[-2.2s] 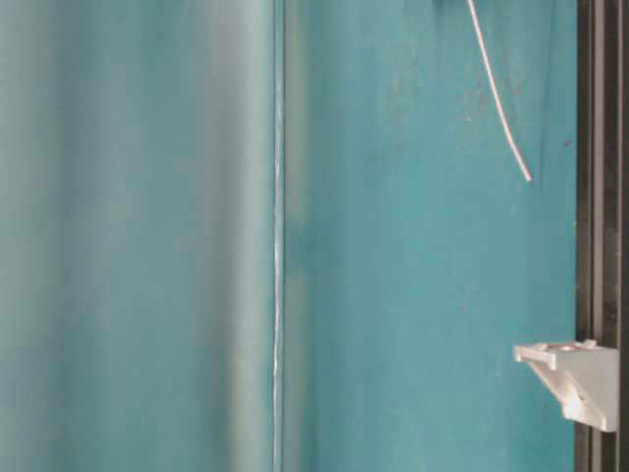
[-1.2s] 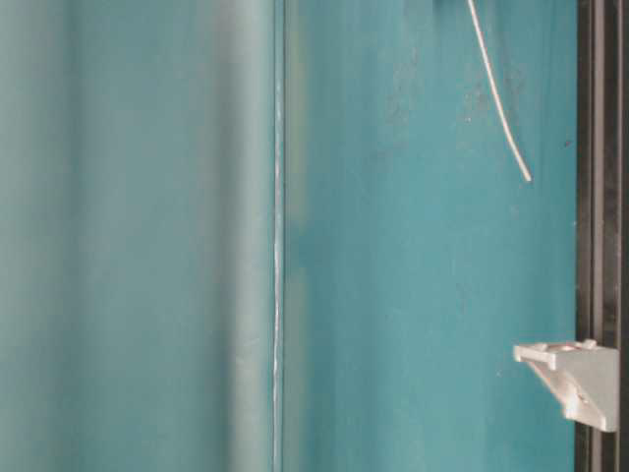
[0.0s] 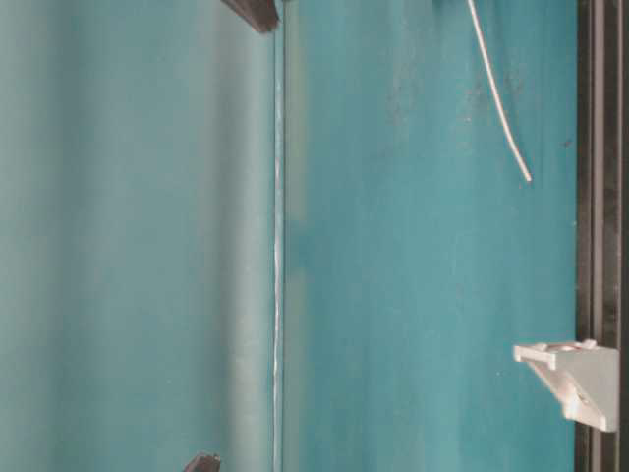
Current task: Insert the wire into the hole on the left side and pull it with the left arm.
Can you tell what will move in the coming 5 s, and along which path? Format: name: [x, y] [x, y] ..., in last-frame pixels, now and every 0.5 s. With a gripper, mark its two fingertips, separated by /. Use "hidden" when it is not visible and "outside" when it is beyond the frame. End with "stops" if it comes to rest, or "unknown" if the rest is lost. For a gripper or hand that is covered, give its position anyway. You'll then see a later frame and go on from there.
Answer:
white wire: [494, 92] [494, 92] [494, 92] [494, 92] [494, 92] [494, 92] [494, 92] [498, 92] [462, 93] [367, 94] [335, 85]
right gripper: [269, 29]/[289, 0] [343, 61]/[376, 35] [402, 82]/[446, 56] [433, 90]/[482, 65] [452, 99]/[505, 77] [466, 100]/[520, 82] [482, 97]/[509, 88] [494, 94]/[502, 90] [459, 91]/[466, 87] [363, 89]/[370, 85] [329, 69]/[337, 65]

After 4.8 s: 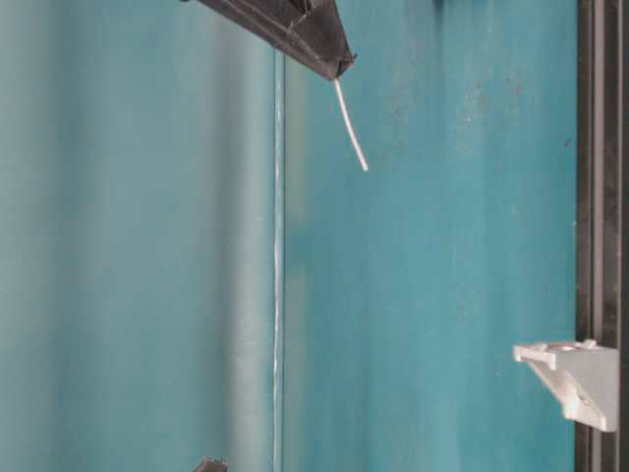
white wire: [338, 88] [332, 82] [340, 74] [424, 97] [493, 122] [538, 128] [565, 143] [562, 156] [564, 164] [567, 176] [564, 191]
right gripper: [332, 78]/[340, 74] [325, 58]/[333, 55] [332, 21]/[341, 19] [420, 57]/[429, 54] [489, 102]/[500, 99] [532, 112]/[543, 109] [559, 137]/[571, 134] [556, 160]/[568, 157] [558, 171]/[570, 168] [560, 189]/[572, 186] [555, 210]/[567, 207]
left gripper: [211, 459]/[222, 463] [212, 466]/[223, 469] [255, 468]/[267, 470] [341, 464]/[354, 467] [430, 469]/[442, 470] [473, 463]/[485, 467] [473, 462]/[485, 466] [474, 461]/[486, 464] [474, 458]/[486, 462] [470, 457]/[484, 462] [469, 456]/[482, 461]

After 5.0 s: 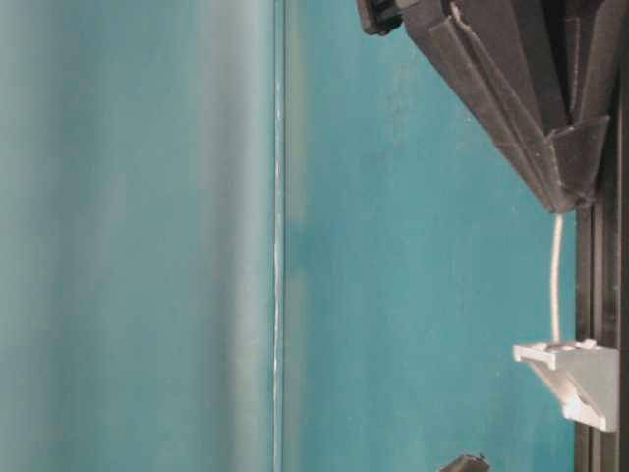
white wire: [563, 193] [567, 201] [574, 215] [574, 229] [575, 250] [576, 262] [578, 273] [580, 278] stops
right gripper: [554, 211]/[566, 208] [559, 225]/[571, 222] [564, 249]/[576, 247] [562, 269]/[573, 267] [563, 300]/[575, 298] [563, 321]/[575, 320] [566, 337]/[579, 337] [569, 347]/[582, 347] stops
left gripper: [469, 455]/[483, 461] [469, 455]/[483, 461] [475, 454]/[489, 460] [480, 446]/[494, 452] [479, 439]/[493, 446] [478, 434]/[491, 441] [481, 430]/[494, 437] [499, 398]/[515, 407] [543, 422]/[592, 456] [560, 433]/[587, 444] [563, 433]/[585, 443]

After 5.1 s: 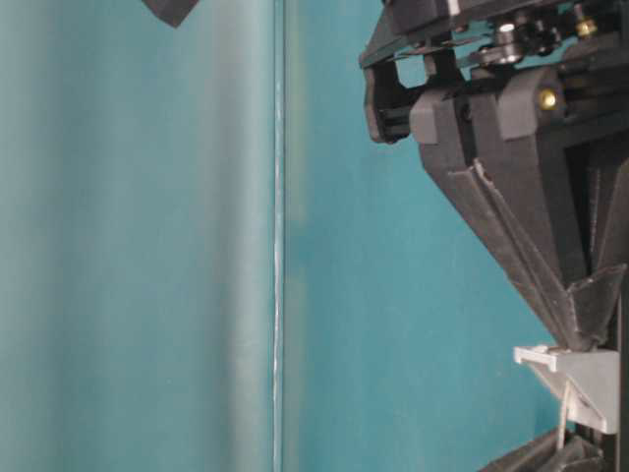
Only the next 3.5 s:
white wire: [580, 278] [578, 297] [582, 302] [586, 307] [584, 307] [587, 313] [587, 313] [581, 329]
right gripper: [569, 348]/[582, 348] [543, 285]/[627, 298] [541, 278]/[627, 291] [540, 272]/[627, 283] [540, 271]/[627, 283] [536, 273]/[627, 285] [536, 271]/[627, 283] [450, 238]/[557, 247]
left gripper: [563, 433]/[585, 442] [544, 450]/[562, 457] outside outside outside outside outside outside

